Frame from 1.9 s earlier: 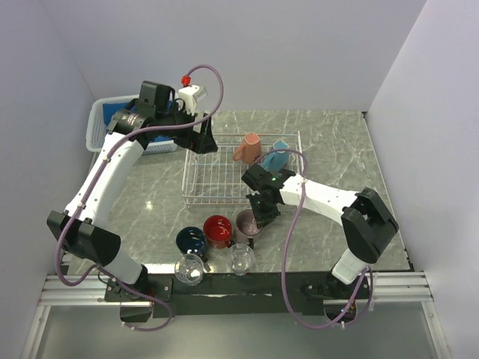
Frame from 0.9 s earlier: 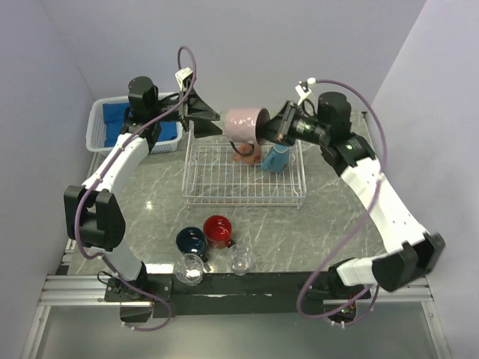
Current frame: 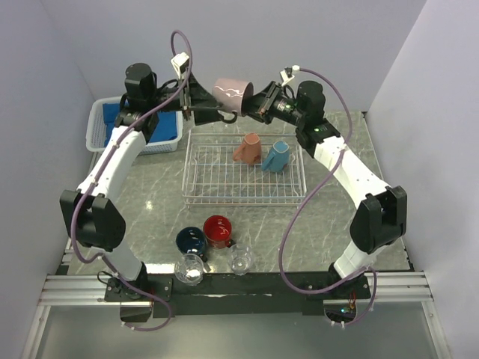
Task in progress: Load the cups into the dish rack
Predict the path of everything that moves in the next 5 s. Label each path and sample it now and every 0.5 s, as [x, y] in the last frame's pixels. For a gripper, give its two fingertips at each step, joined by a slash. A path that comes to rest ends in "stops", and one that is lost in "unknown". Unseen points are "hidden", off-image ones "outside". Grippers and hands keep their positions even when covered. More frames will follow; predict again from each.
mauve mug with black handle: [232, 96] [233, 87] [229, 84] [203, 94] [215, 134] [219, 149] [228, 150] [237, 150] stops
salmon orange mug: [249, 149] [249, 149] [249, 149] [249, 149] [249, 149] [249, 149] [252, 149] [259, 148] stops
robot's left gripper: [223, 118]/[224, 106] [234, 111]/[235, 100] [236, 104]/[236, 101] [206, 114]/[207, 112] [208, 152]/[210, 152] [204, 162]/[207, 163] [220, 162]/[222, 163] [228, 162]/[231, 164] [221, 160]/[239, 172] [204, 135]/[224, 146] [173, 127]/[195, 134]
robot's right gripper: [235, 105]/[235, 106] [234, 97]/[235, 98] [233, 94]/[234, 95] [241, 126]/[245, 131] [283, 128]/[286, 133] [296, 144]/[300, 150] [298, 148]/[302, 154] [297, 153]/[302, 158] [296, 157]/[301, 163] [263, 192]/[274, 193] [239, 209]/[250, 205]

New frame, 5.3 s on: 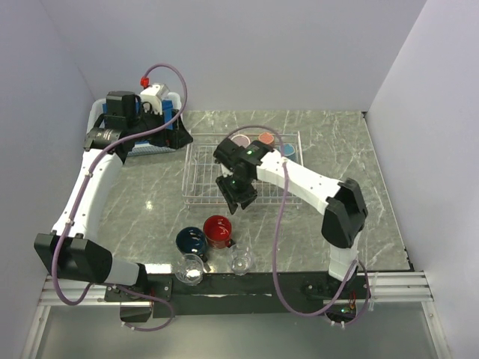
red mug: [218, 232] [218, 231] [218, 231] [221, 207] [230, 148] [234, 103] [228, 85] [228, 77] [228, 77] [220, 96] [211, 127]
robot's left gripper: [170, 134]/[192, 138] [168, 133]/[191, 137] [166, 134]/[189, 137] [165, 115]/[188, 119] [179, 86]/[196, 92] [202, 104]/[207, 101] [213, 113]/[218, 109] [228, 103]/[237, 97] [230, 100]/[231, 98] [198, 96]/[199, 95] [199, 136]/[202, 136]
robot's right gripper: [232, 213]/[242, 208] [228, 225]/[237, 220] [227, 229]/[230, 227] [234, 221]/[235, 220] [259, 142]/[261, 142] [234, 110]/[234, 111] [227, 86]/[227, 87] [224, 86]/[224, 87] [223, 86]/[223, 87] [229, 109]/[231, 115] [269, 117]/[272, 123]

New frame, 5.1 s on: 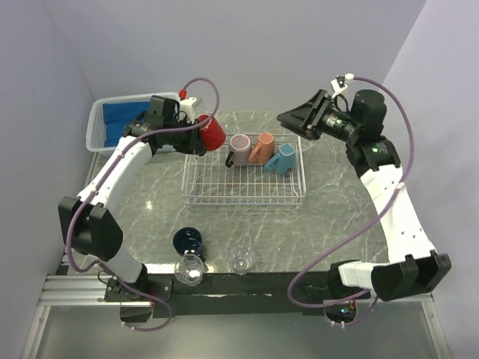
red mug: [210, 133] [213, 141] [215, 150] stops
robot's left gripper: [201, 149]/[204, 150] [203, 156]/[206, 157] [204, 163]/[207, 164] [207, 162]/[210, 163] [200, 161]/[216, 166] [197, 121]/[219, 128] [154, 134]/[178, 142] [151, 158]/[175, 161] [148, 160]/[172, 162] [146, 158]/[171, 161] [143, 143]/[169, 147]
robot's right gripper: [278, 117]/[281, 122] [284, 132]/[288, 137] [289, 140]/[292, 145] [290, 141]/[292, 146] [289, 144]/[292, 150] [279, 171]/[287, 176] [219, 197]/[232, 193] [207, 223]/[219, 216] [196, 238]/[207, 230] [193, 240]/[202, 234] [205, 237]/[206, 237]

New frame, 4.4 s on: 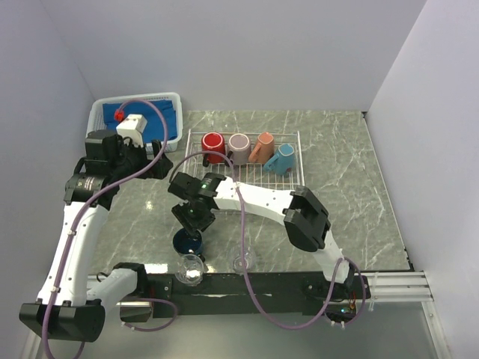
dark blue mug: [189, 243] [196, 243] [211, 202] [261, 121] [255, 92] [245, 82] [240, 82] [237, 77] [238, 78] [234, 76] [229, 93]
robot's left gripper: [146, 160]/[171, 163] [145, 148]/[170, 151] [149, 120]/[174, 125] [205, 105]/[216, 106] [217, 109]/[223, 107] [232, 103]/[234, 96] [240, 103]/[241, 93] [240, 100]/[240, 91] [240, 99]/[240, 97] [235, 99]/[236, 97] [228, 105]/[230, 105]
robot's right gripper: [192, 238]/[202, 231] [200, 238]/[200, 238] [224, 197]/[225, 196] [269, 121]/[270, 122] [257, 98]/[258, 99] [245, 87]/[245, 88] [238, 88]/[238, 89] [235, 83]/[235, 84] [234, 82]/[234, 83] [239, 91]/[244, 98] [288, 109]/[295, 117]

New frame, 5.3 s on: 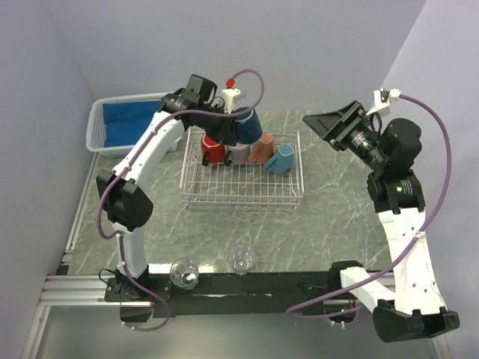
dark blue mug: [246, 126] [258, 150] [267, 171] [275, 179] [280, 182] [282, 182] [282, 182] hidden hidden hidden [282, 182]
robot's left gripper: [233, 141]/[235, 143] [240, 155]/[242, 158] [250, 175]/[251, 178] [258, 185]/[259, 188] [264, 186]/[265, 189] [261, 179]/[264, 196] [243, 139]/[250, 157] [200, 128]/[213, 140] [193, 134]/[208, 142] [182, 136]/[199, 144] [180, 144]/[197, 153]
robot's right gripper: [305, 116]/[313, 123] [306, 131]/[314, 139] [307, 137]/[315, 144] [311, 140]/[319, 148] [310, 144]/[318, 152] [310, 144]/[319, 152] [287, 165]/[300, 170] [263, 214]/[280, 212] [250, 233]/[265, 225] [252, 252]/[265, 243] [246, 256]/[259, 248]

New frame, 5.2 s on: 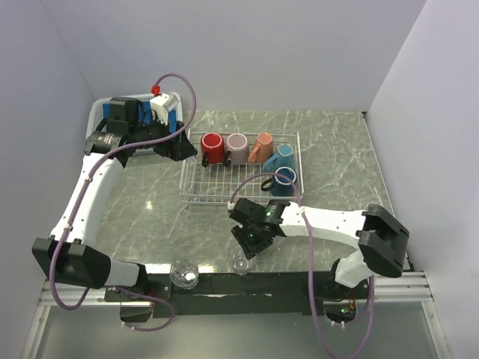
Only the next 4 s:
clear glass cup: [241, 259] [255, 185] [250, 128] [232, 113] [232, 109] [225, 107] [222, 111] [209, 100] [229, 137]
robot's left gripper: [179, 143]/[197, 151] [185, 124]/[202, 132] [212, 100]/[214, 98] [214, 105]/[210, 101] [220, 109]/[221, 108] [231, 114]/[232, 112] [226, 119]/[224, 115] [200, 103]/[202, 100] [229, 142]/[239, 156]
robot's right gripper: [248, 258]/[256, 252] [247, 205]/[249, 204] [251, 131]/[252, 132] [231, 119]/[231, 120] [229, 117]/[230, 118] [221, 115]/[222, 116] [220, 114]/[223, 124] [257, 128]/[266, 145] [296, 109]/[306, 123]

